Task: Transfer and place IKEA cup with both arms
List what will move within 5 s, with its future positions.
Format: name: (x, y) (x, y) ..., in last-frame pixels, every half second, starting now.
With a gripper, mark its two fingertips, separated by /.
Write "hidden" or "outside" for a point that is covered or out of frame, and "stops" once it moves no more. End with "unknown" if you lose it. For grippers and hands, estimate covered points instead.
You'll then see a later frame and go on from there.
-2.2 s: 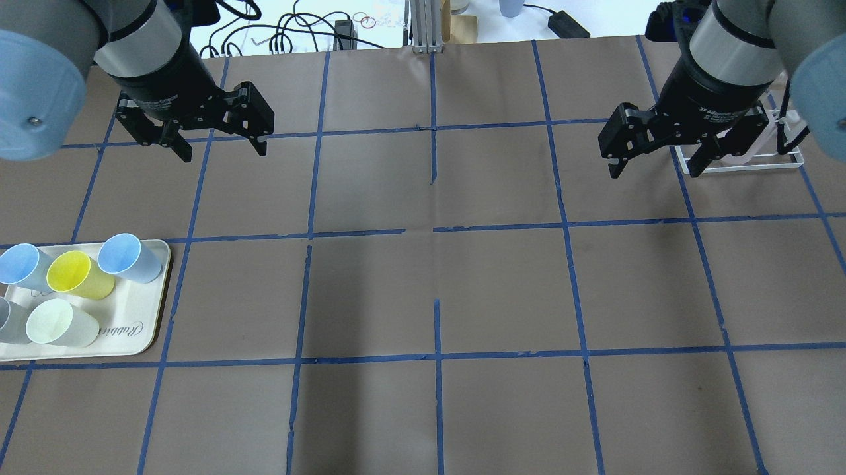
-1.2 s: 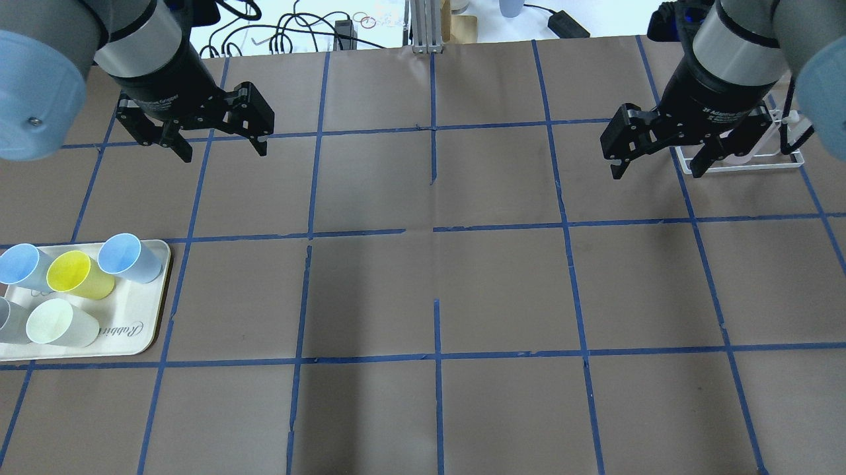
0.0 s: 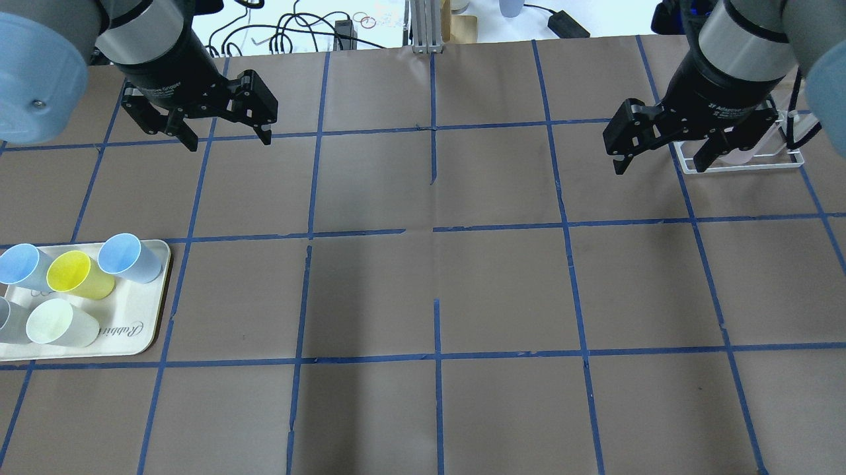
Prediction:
robot's right gripper: (621, 168)/(695, 166) (622, 171)/(696, 169) (628, 166)/(702, 165) (692, 139)/(765, 140) (748, 120)/(813, 113) (750, 116)/(809, 105) (738, 120)/(793, 110) (734, 123)/(787, 113) (728, 127)/(780, 118) stops

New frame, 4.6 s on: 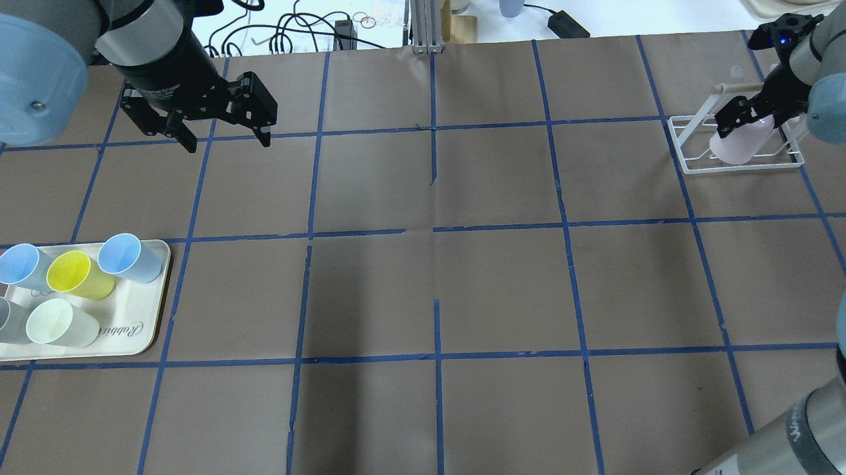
pale pink cup: (742, 139) (737, 140) (740, 139) (755, 127) (773, 113) (752, 101) (652, 87) (531, 59) (478, 26) (458, 29) (441, 33)
robot's left gripper: (196, 146)/(264, 140) (196, 146)/(264, 140) (196, 146)/(264, 140) (197, 147)/(264, 141) (197, 150)/(260, 140) (222, 151)/(272, 122) (283, 111)/(309, 59) (334, 59)/outside (347, 47)/outside (363, 41)/outside (386, 40)/outside
robot's right gripper: (728, 129)/(778, 119) (729, 128)/(775, 120) (736, 129)/(772, 121) (748, 115)/(787, 107) (769, 101)/(811, 92) (771, 88)/(815, 78) (648, 85)/(684, 81) (522, 41)/(548, 67) outside/(495, 38) outside/(479, 54) (440, 18)/(440, 74)

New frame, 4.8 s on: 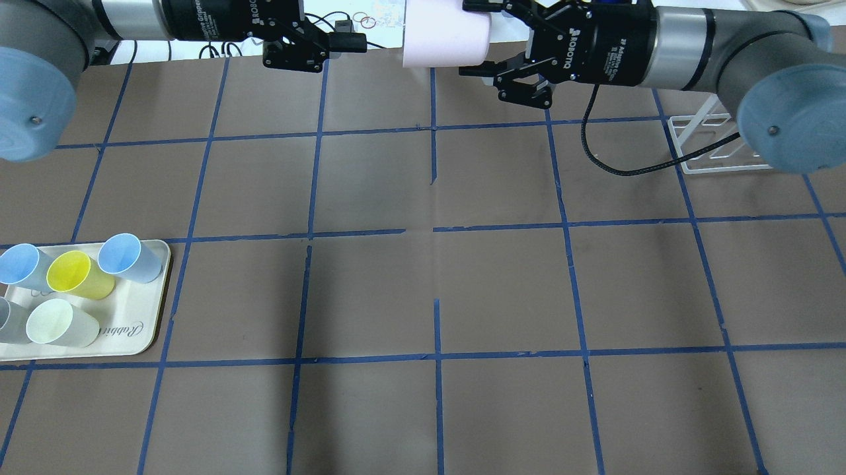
pale pink cup: (446, 32) (433, 36) (421, 40) (411, 44) (411, 45) (411, 45) (408, 49) (398, 60) (328, 119) (245, 188) (161, 257)
robot's left gripper: (371, 39)/outside (399, 45)/outside (390, 49)/outside (390, 48)/outside (399, 35)/outside (402, 22)/(404, 12) (402, 19)/(403, 16) (397, 27)/(398, 24) (349, 94)/(351, 92) (251, 173)/(253, 173) (171, 249)/(174, 249)
robot's right gripper: (457, 10)/(455, 67) (427, 24)/(429, 80) (424, 21)/(426, 79) (424, 21)/(426, 79) (424, 20)/(426, 78) (424, 20)/(426, 78) (427, 15)/(428, 78) outside/(482, 65) (550, 28)/(558, 97) (591, 107)/(633, 153) (638, 153)/(705, 176)

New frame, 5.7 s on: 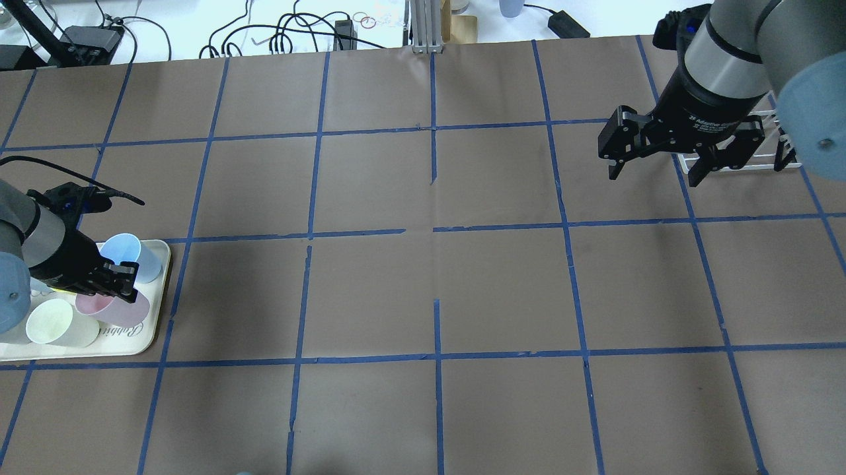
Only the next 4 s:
robot's left gripper: (130, 295)/(132, 295) (123, 301)/(125, 301) (122, 307)/(124, 307) (111, 308)/(134, 306) (78, 294)/(131, 287) (103, 235)/(163, 230) (167, 184)/(232, 182) (198, 175)/(264, 173) (199, 174)/(265, 172)
robot's right gripper: (616, 173)/(689, 180) (615, 172)/(689, 178) (616, 173)/(690, 178) (622, 170)/(696, 174) (626, 171)/(701, 174) (626, 171)/(701, 174) (626, 173)/(701, 177) (607, 170)/(680, 178) (599, 177)/(671, 187)

